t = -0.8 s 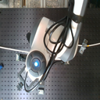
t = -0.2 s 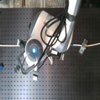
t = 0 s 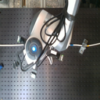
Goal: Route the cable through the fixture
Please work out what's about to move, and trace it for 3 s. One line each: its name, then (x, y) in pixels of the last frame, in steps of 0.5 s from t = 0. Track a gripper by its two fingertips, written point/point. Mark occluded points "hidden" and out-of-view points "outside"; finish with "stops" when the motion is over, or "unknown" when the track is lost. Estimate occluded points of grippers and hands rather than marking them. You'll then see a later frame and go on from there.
white cable: (50, 49) (50, 48) (50, 47) stops
robot's right gripper: (42, 48)/(43, 47) (35, 41)/(36, 41) (35, 42)/(36, 41) (35, 38)/(35, 38) (33, 40)/(33, 39) (32, 43)/(32, 42) (32, 41)/(33, 41)

